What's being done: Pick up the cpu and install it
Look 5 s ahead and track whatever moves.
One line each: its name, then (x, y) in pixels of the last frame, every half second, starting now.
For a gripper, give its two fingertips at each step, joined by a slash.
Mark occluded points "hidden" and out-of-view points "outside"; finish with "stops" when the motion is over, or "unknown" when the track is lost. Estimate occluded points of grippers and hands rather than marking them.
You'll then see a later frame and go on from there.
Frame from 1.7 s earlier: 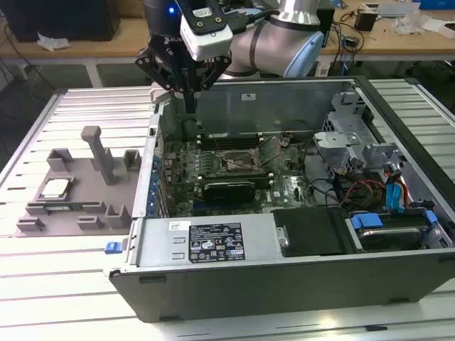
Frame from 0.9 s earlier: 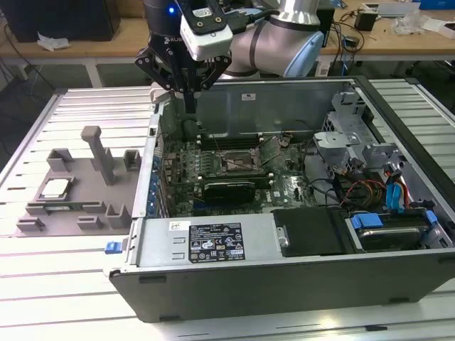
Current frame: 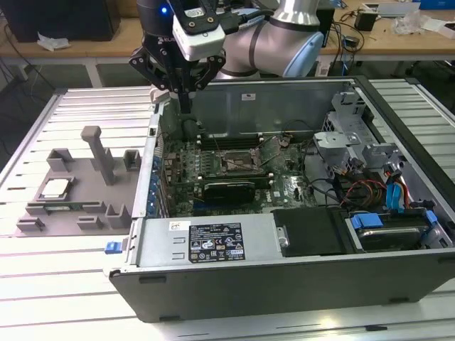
gripper: (189, 111)/(189, 111) (185, 110)/(184, 110) (181, 110)/(181, 110) (178, 110)/(177, 110) (174, 109)/(173, 109) (170, 109)/(170, 109) (166, 108)/(166, 108) (160, 107)/(160, 107) (154, 107)/(153, 107) (147, 107)/(147, 107) (140, 106)/(140, 106)

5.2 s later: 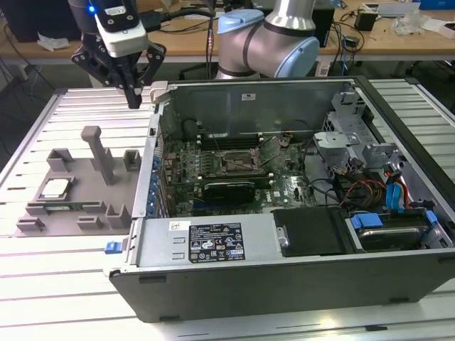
gripper: (137, 105)/(137, 105) (130, 104)/(130, 104) (123, 104)/(123, 104) (118, 105)/(118, 105) (114, 106)/(113, 106) (108, 107)/(107, 107) (95, 110)/(94, 110) (87, 112)/(86, 112) (81, 114)/(80, 114) (74, 117)/(74, 117) (67, 121)/(67, 121)

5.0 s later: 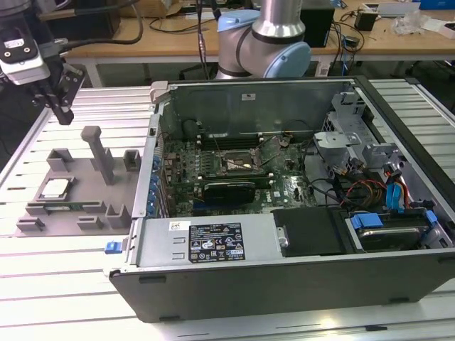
gripper: (67, 121)/(67, 121) (65, 125)/(64, 125) (61, 129)/(61, 129) (57, 132)/(57, 132) (54, 134)/(54, 134) (51, 138)/(51, 138) (51, 138)/(51, 138) (51, 138)/(51, 138) (51, 139)/(51, 139) (50, 142)/(50, 142) (49, 144)/(49, 144)

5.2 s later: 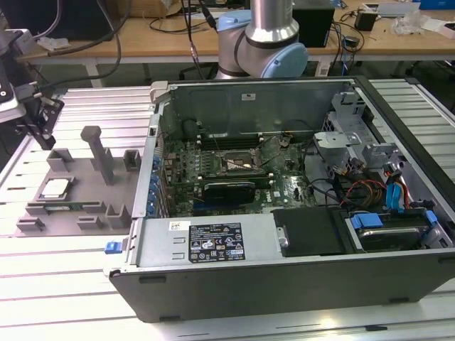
gripper: (49, 145)/(49, 145) (49, 148)/(49, 148) (50, 153)/(50, 153) (52, 157)/(51, 157) (51, 162)/(50, 162) (49, 167)/(49, 167) (50, 174)/(49, 174) (51, 178)/(50, 178) (51, 181)/(50, 181) stops

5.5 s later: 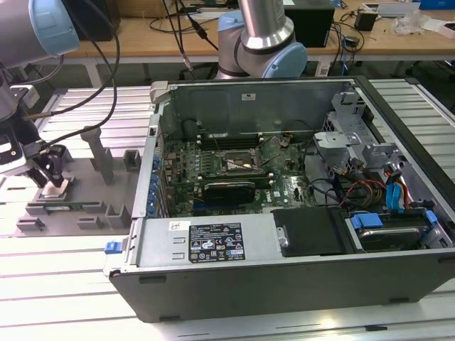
gripper: (57, 183)/(44, 183) (61, 182)/(39, 182) (64, 183)/(39, 184) stops

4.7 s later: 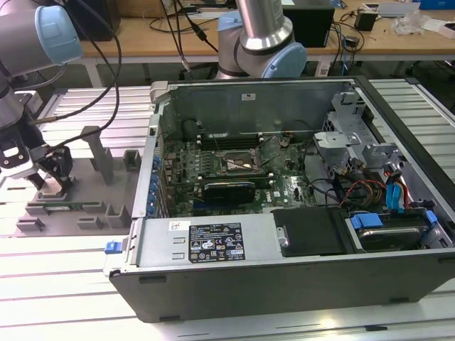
silver square CPU: (53, 186) (51, 184) (48, 180) (42, 172) (34, 159) (26, 149) (18, 139) (12, 131) (4, 118) (1, 107) (0, 97)
gripper: (65, 185)/(43, 185) (64, 184)/(42, 185) (61, 178)/(38, 179) (56, 170)/(32, 171) (49, 159)/(24, 160) (43, 149)/(17, 150) (34, 136)/(8, 137) (29, 128)/(2, 129) (21, 113)/outside (15, 104)/outside (10, 95)/outside

